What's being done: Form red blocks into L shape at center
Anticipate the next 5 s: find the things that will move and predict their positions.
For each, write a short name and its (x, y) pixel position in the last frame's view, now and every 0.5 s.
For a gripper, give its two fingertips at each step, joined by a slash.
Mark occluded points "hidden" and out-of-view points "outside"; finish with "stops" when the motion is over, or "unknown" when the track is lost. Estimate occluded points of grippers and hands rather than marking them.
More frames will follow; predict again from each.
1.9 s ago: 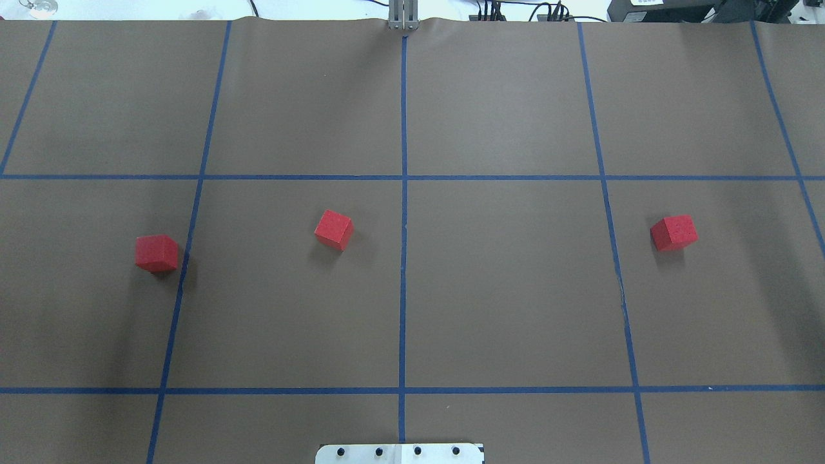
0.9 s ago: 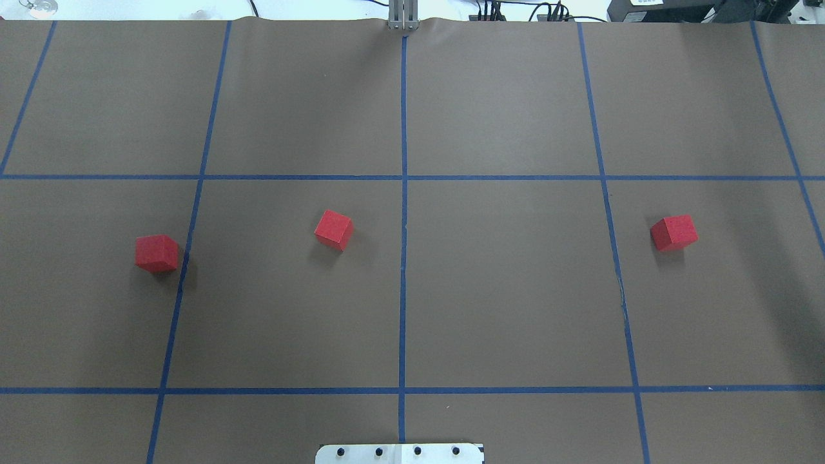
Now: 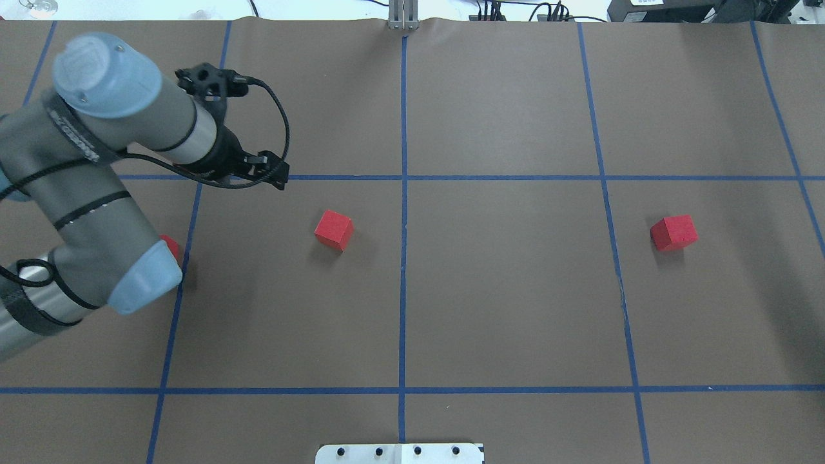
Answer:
red cube: (334, 229) (334, 229) (334, 229) (334, 229) (339, 231) (347, 226) (378, 205) (395, 193) (397, 195) (400, 198) (402, 205)
robot's left gripper: (228, 179)/(278, 182) (299, 208)/(344, 220) (319, 209)/(363, 223) (316, 212)/(359, 227) (317, 225)/(357, 239) (331, 225)/(357, 231) (371, 204)/(398, 206) (382, 192)/(409, 193) (384, 195)/(411, 197) (386, 201)/(412, 202) (389, 202)/(416, 203)

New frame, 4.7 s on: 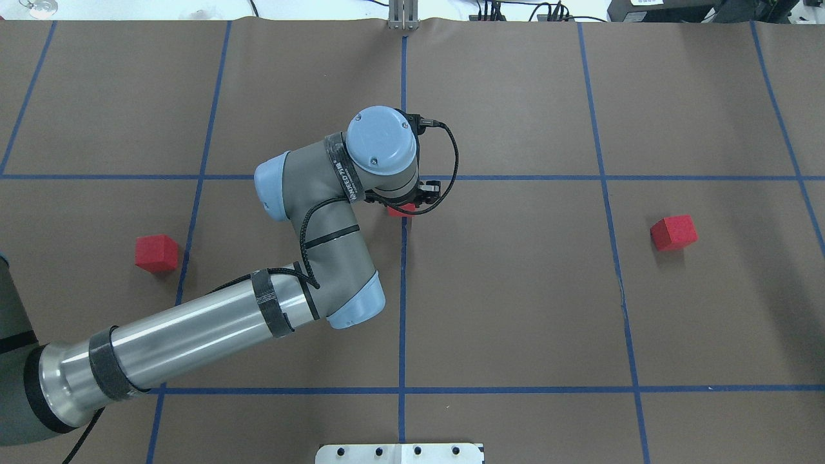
red cube: (673, 233) (673, 233) (673, 233) (673, 233) (673, 233) (673, 233) (669, 233) (645, 209) (541, 208) (437, 222) (396, 239)
robot's left gripper: (389, 201)/(415, 202) (383, 203)/(421, 204) (378, 174)/(426, 172) (293, 126)/(343, 122) (254, 117)/(305, 115) (252, 122)/(302, 119) (251, 123)/(301, 121) (242, 128)/(292, 126) (195, 130)/(243, 130) (100, 113)/(148, 115) (70, 111)/(118, 115)
robot's right gripper: outside outside (821, 166)/outside (704, 189)/(748, 181) (668, 215)/(711, 205) (661, 236)/(703, 225) (657, 244)/(691, 235) (644, 225)/(668, 219) (533, 199)/(563, 195) (393, 236)/(425, 237) (367, 251)/(397, 252)

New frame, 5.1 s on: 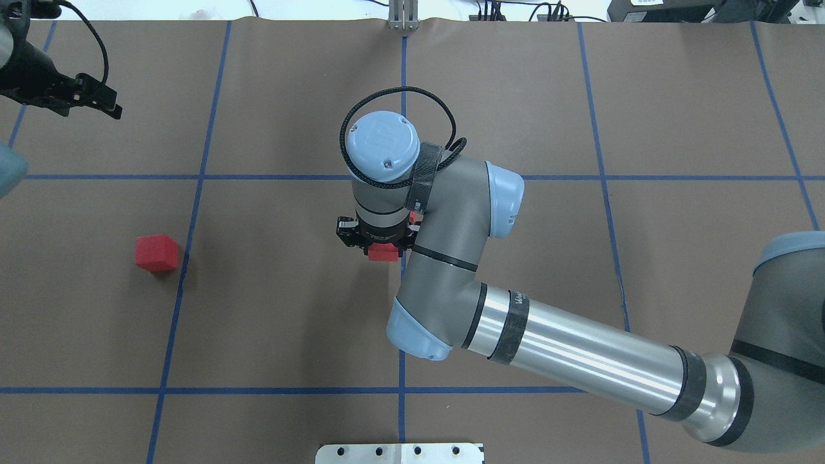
red cube: (384, 244) (393, 235) (397, 228) (398, 224) (402, 222) (406, 221) stops
robot's left gripper: (69, 112)/(118, 115) (69, 113)/(118, 116) (70, 114)/(118, 117) (70, 114)/(118, 117) (70, 114)/(118, 117) (70, 113)/(118, 116) (70, 113)/(119, 116) (70, 114)/(119, 114) (80, 161)/(129, 158) (126, 214)/(174, 212) (125, 237)/(173, 237)
robot's right gripper: (371, 250)/(400, 251) (381, 243)/(410, 244) (385, 236)/(413, 236) (385, 231)/(412, 231) (389, 230)/(416, 230) (392, 230)/(420, 229) (389, 226)/(427, 225) (384, 214)/(431, 213) (409, 178)/(457, 180) (443, 158)/(492, 159) (449, 156)/(498, 157)

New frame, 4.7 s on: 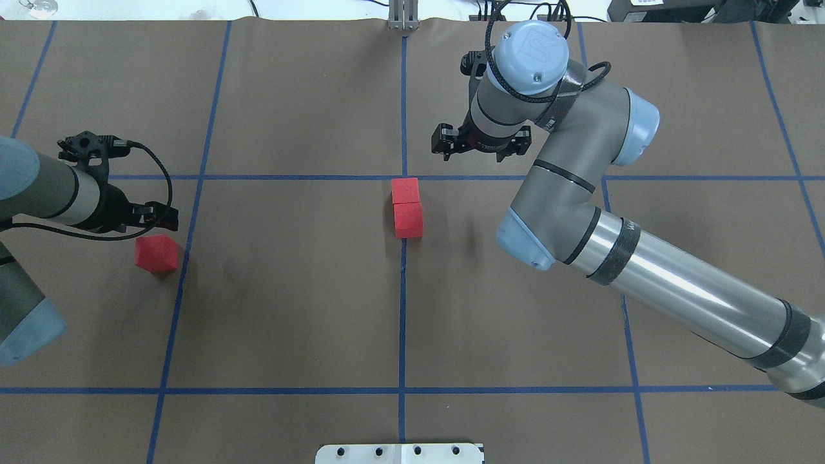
red cube: (157, 253) (157, 253) (156, 251) (150, 233) (170, 203) (234, 166) (279, 172) (325, 179) (359, 181) (369, 192) (374, 193)
robot's left gripper: (128, 227)/(175, 226) (127, 245)/(175, 245) (140, 250)/(176, 250) (137, 228)/(166, 226) (176, 187)/(206, 176) (254, 159)/(272, 137) (309, 186)/(317, 163) (331, 187)/(334, 164) (355, 192)/(358, 169) (366, 202)/(368, 179) (372, 204)/(374, 181)
robot's right gripper: (448, 156)/(496, 157) (450, 157)/(498, 158) (453, 159)/(501, 160) (455, 160)/(503, 161) (479, 160)/(527, 156) (542, 155)/(589, 149) (551, 165)/(597, 159) (541, 171)/(587, 165) stops

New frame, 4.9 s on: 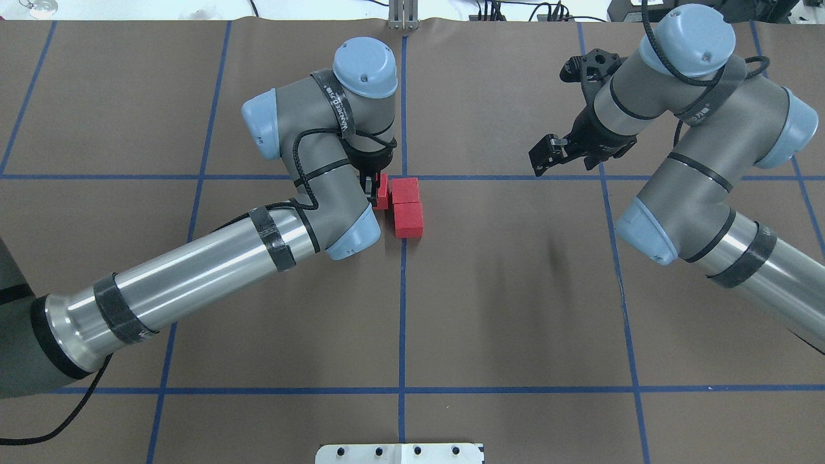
robot's left gripper: (371, 203)/(373, 180) (374, 206)/(376, 182) (373, 209)/(377, 169) (338, 189)/(355, 150) (238, 190)/(275, 158) (101, 174)/(158, 163) outside outside outside outside outside
robot's right gripper: (538, 171)/(584, 165) (538, 172)/(584, 166) (538, 172)/(584, 166) (546, 172)/(592, 167) (577, 169)/(624, 164) (667, 157)/(715, 153) (776, 150)/(822, 145) outside outside outside outside

